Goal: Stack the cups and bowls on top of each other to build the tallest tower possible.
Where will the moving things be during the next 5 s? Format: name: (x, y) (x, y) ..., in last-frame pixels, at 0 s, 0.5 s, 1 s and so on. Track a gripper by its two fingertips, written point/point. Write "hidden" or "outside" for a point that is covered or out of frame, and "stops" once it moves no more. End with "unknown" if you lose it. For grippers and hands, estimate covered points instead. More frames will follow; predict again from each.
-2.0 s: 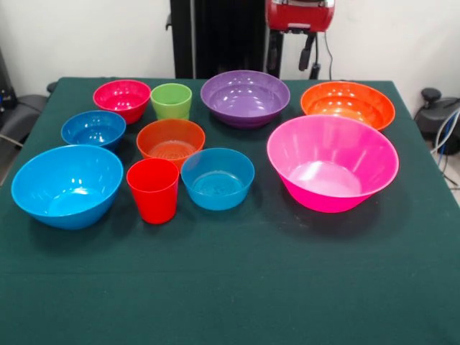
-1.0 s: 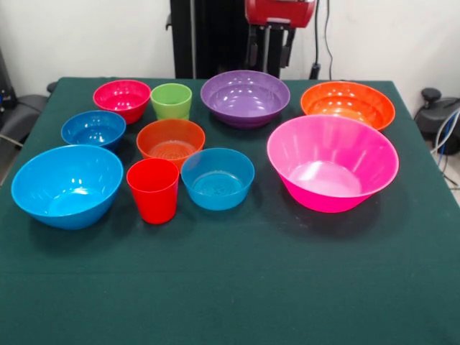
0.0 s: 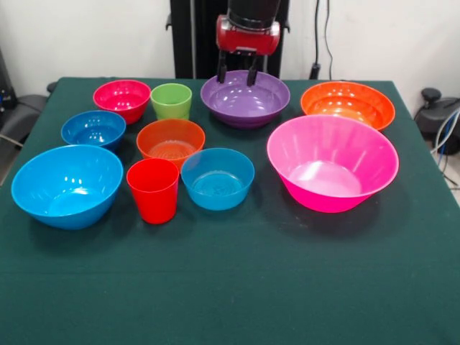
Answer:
gripper: (254, 83)/(232, 82) (239, 101)/(217, 99) (228, 114)/(206, 111) (238, 121)/(217, 119) (227, 125)/(206, 123) (212, 128)/(191, 126) (216, 134)/(195, 133) (229, 134)/(207, 133) (232, 132)/(209, 131) (236, 129)/(213, 128) (236, 129)/(213, 128)

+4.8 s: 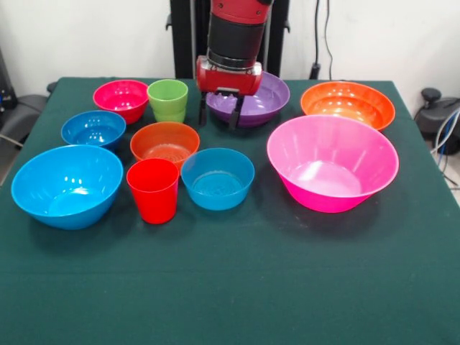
small translucent orange bowl: (165, 149) (165, 149) (165, 149) (165, 149) (165, 149) (165, 147) (164, 147) (162, 147) (161, 147) (162, 145) (155, 134)
gripper: (237, 129)/(213, 128) (234, 131)/(211, 130) (217, 137)/(194, 136) (211, 140)/(188, 139) (213, 142)/(191, 142) (214, 146)/(193, 146) (203, 150)/(203, 150) (202, 154)/(202, 154) (201, 152)/(201, 152) (202, 152)/(202, 152) (199, 148)/(199, 148)

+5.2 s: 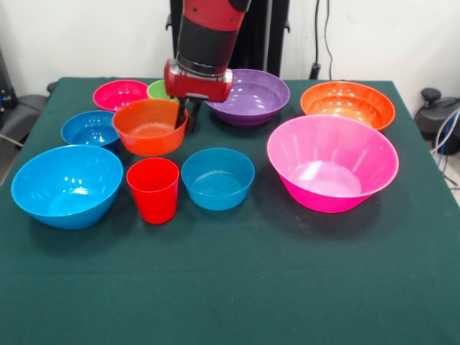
small translucent orange bowl: (150, 127) (142, 110) (134, 94) (125, 95) (109, 110) (100, 125) (99, 146) (103, 167) (104, 181) (101, 182) (101, 185)
gripper: (192, 136)/(192, 136) (184, 121)/(184, 121) (178, 106)/(178, 106) (170, 107)/(170, 107) (157, 122)/(157, 122) (149, 137)/(149, 137) (149, 158)/(149, 158) (153, 180)/(153, 180) (153, 189)/(153, 189) (152, 193)/(152, 193) (151, 196)/(151, 196)

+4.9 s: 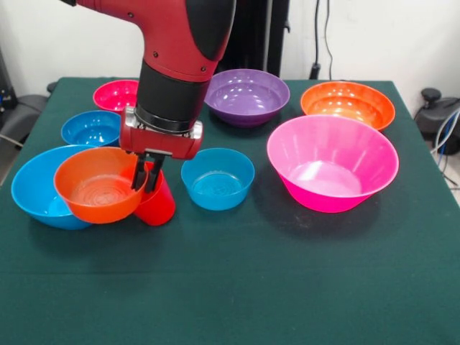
small translucent orange bowl: (101, 185) (103, 187) (104, 183) (98, 183) (91, 186) (85, 191) (88, 207) (99, 226) (105, 234) (110, 255) (114, 271)
red cup: (146, 193) (147, 193) (155, 191) stops
gripper: (152, 195)/(152, 195) (153, 196)/(153, 196) (155, 197)/(155, 197) (150, 196)/(150, 196) (146, 200)/(146, 200) (140, 205)/(140, 205) (142, 222)/(142, 222) (151, 233)/(151, 233) (156, 238)/(156, 238) (165, 263)/(165, 263) (170, 283)/(170, 283)

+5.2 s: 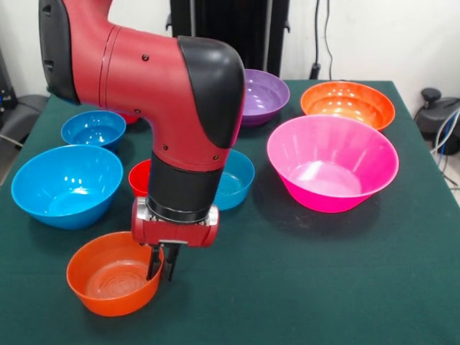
small translucent orange bowl: (115, 274) (106, 275) (98, 277) (92, 280) stops
gripper: (171, 285)/(171, 285) (163, 286)/(163, 286) (154, 292)/(154, 292) (148, 293)/(148, 293) (148, 293)/(148, 293) (156, 293)/(139, 293) (162, 293)/(132, 293) (160, 293)/(129, 292) (148, 277)/(113, 275) (150, 244)/(112, 241) (187, 206)/(150, 205)

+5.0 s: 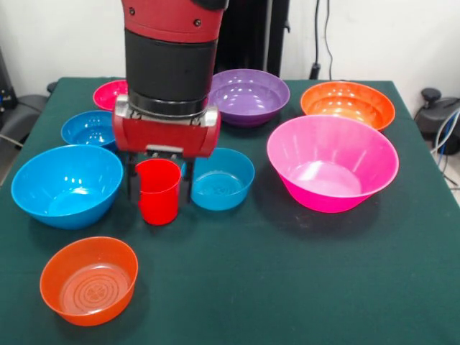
gripper: (184, 208)/(147, 206) (235, 169)/(202, 170) (269, 120)/(238, 123) (279, 76)/(250, 80) (273, 49)/(247, 51) (253, 56)/(229, 52) (240, 65)/(220, 55) (236, 70)/(221, 55) (240, 96)/(225, 83) (239, 102)/(223, 91) (241, 102)/(224, 94)

